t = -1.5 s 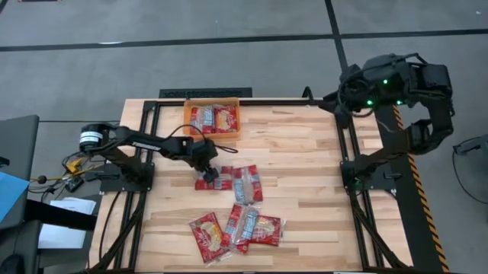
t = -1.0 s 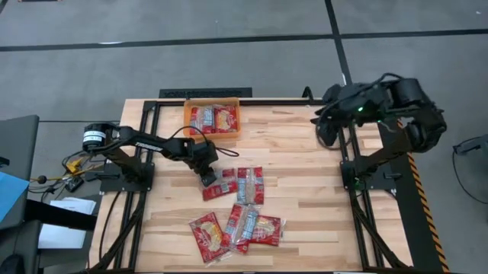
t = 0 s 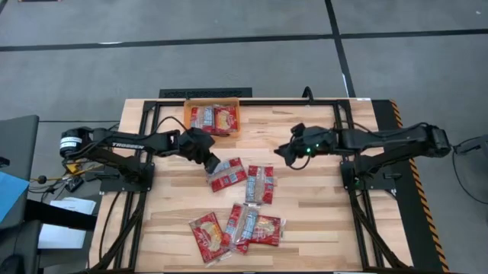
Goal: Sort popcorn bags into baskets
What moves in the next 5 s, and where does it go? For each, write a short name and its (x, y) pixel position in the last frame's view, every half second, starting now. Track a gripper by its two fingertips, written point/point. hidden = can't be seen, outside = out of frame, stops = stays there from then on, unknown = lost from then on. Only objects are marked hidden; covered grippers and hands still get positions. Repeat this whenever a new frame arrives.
red popcorn bag: (226, 175) (228, 175) (230, 176) (233, 168) (236, 159) (230, 133) (226, 122) (231, 116) stops
robot's left gripper: (220, 159)/(221, 160) (218, 161)/(225, 172) (220, 170)/(225, 177) (228, 173)/(228, 173) (232, 152)/(232, 152) (220, 123)/(220, 123) (217, 116)/(217, 116) (221, 112)/(221, 112) stops
robot's right gripper: (273, 151)/(278, 147) (273, 156)/(279, 152) (273, 157)/(279, 153) (274, 157)/(280, 153) (267, 151)/(273, 148) (254, 146)/(259, 143) (253, 140)/(257, 138) (248, 126)/(252, 124) (235, 120)/(238, 118) (243, 117)/(247, 115) (236, 119)/(240, 117)

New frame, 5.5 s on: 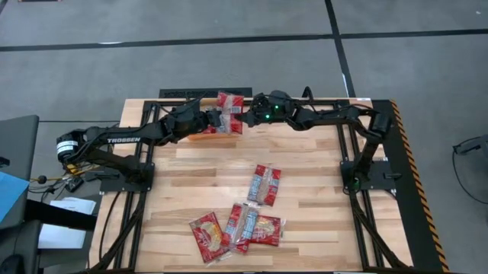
robot's left gripper: (220, 111)/(220, 110) (201, 102)/(209, 102) (191, 104)/(200, 104) (191, 104)/(200, 104) (191, 104)/(200, 104) (190, 107)/(199, 107) (189, 108)/(199, 108) (191, 108)/(200, 108) (225, 109)/(225, 109) (242, 115)/(242, 115) (239, 122)/(239, 122)
robot's right gripper: (234, 115)/(235, 115) (239, 107)/(239, 107) (228, 109)/(229, 109) (227, 111)/(229, 110) (228, 109)/(232, 108) (243, 119)/(245, 117) (244, 116)/(245, 115) (238, 118)/(238, 118) (270, 80)/(270, 80) (282, 80)/(282, 80) (282, 80)/(282, 79)

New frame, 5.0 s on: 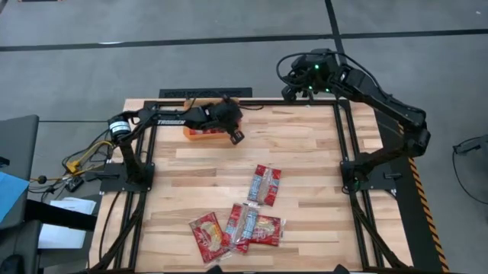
red popcorn bag: (265, 185) (265, 185) (265, 185) (265, 185) (265, 185) (262, 185) (255, 186) (251, 184) (250, 170) (235, 152) (214, 132)
robot's left gripper: (238, 123)/(238, 123) (240, 121)/(240, 121) (235, 128)/(235, 128) (228, 122)/(230, 124) (222, 147)/(229, 154) (233, 165)/(238, 168) (242, 177)/(247, 180) (243, 179)/(246, 182) (244, 169)/(245, 170) (227, 133)/(226, 133) (200, 118)/(201, 119)
robot's right gripper: (282, 80)/(282, 79) (282, 80)/(282, 80) (282, 80)/(283, 80) (292, 148)/(295, 145) (283, 178)/(291, 177) (269, 184)/(277, 186) (257, 182)/(265, 183) (253, 181)/(258, 181) (253, 171)/(253, 171) (242, 137)/(242, 136) (211, 111)/(211, 111)

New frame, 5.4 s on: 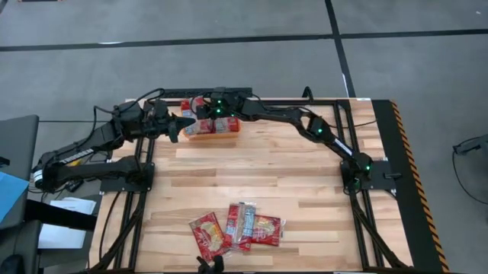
red popcorn bag: (239, 226) (239, 226) (239, 226) (239, 226) (239, 226) (239, 226) (239, 226) (239, 225) (240, 217) (242, 186) (248, 160)
red popcorn bag with yellow picture: (262, 230) (262, 230) (262, 230) (262, 230) (262, 230) (262, 230) (261, 230) (261, 229) (255, 222) (235, 192) (233, 183)
red popcorn bag with yellow picture: (210, 237) (210, 237) (210, 237) (210, 237) (210, 237) (210, 237) (210, 237) (210, 237) (211, 231) (219, 206) (219, 203)
robot's left gripper: (194, 118)/(194, 119) (194, 119)/(194, 120) (194, 119)/(194, 119) (193, 128)/(193, 129) (201, 151)/(204, 158) (220, 176)/(223, 183) (228, 213)/(232, 220) (216, 237)/(219, 246) (200, 233)/(202, 238) (210, 202)/(210, 202) (213, 198)/(213, 198)
robot's right gripper: (197, 112)/(198, 111) (200, 110)/(202, 110) (199, 114)/(205, 113) (219, 114)/(224, 110) (269, 148)/(273, 141) (287, 207)/(296, 200) (269, 236)/(277, 229) (275, 247)/(282, 241) (267, 235)/(273, 230) (247, 202)/(252, 198) (252, 201)/(258, 196)

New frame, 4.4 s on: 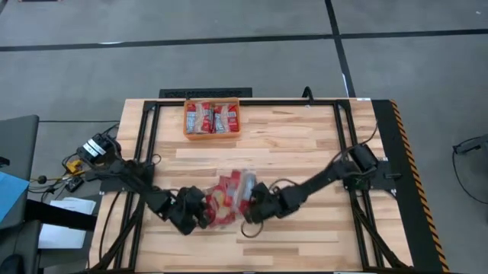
red popcorn bag: (240, 192) (249, 161) (248, 159) (247, 158) (247, 158) (247, 155) (247, 155) (249, 155) (250, 155) (237, 125) (230, 114)
red popcorn bag with yellow picture: (236, 195) (233, 183) stops
robot's left gripper: (209, 206)/(210, 207) (211, 201)/(211, 201) (220, 174)/(223, 178) (232, 154)/(237, 159) (234, 162)/(237, 164) (233, 164)/(235, 165) (232, 165)/(234, 166) (233, 168)/(234, 169) (228, 157)/(229, 158) (211, 137)/(212, 138) (199, 133)/(201, 134)
robot's right gripper: (249, 206)/(255, 202) (249, 202)/(254, 197) (257, 177)/(268, 174) (257, 162)/(268, 163) (256, 157)/(268, 158) (251, 159)/(262, 161) (249, 158)/(256, 161) (252, 161)/(253, 162) (255, 157)/(255, 157) (247, 124)/(247, 124) (230, 114)/(230, 114)

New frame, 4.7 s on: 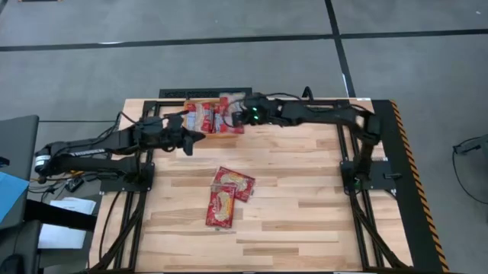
robot's left gripper: (204, 133)/(205, 135) (198, 132)/(200, 134) (197, 131)/(199, 132) (195, 131)/(199, 135) (205, 149)/(207, 155) (210, 183)/(212, 188) (202, 195)/(206, 199) (214, 210)/(217, 213) (219, 213)/(223, 216) (219, 212)/(224, 215) (220, 210)/(225, 213)
robot's right gripper: (238, 117)/(238, 117) (229, 112)/(229, 112) (230, 115)/(232, 114) (230, 109)/(238, 108) (250, 134)/(257, 129) (259, 191)/(266, 184) (245, 206)/(251, 203) (234, 211)/(240, 208) (232, 203)/(238, 201) stops

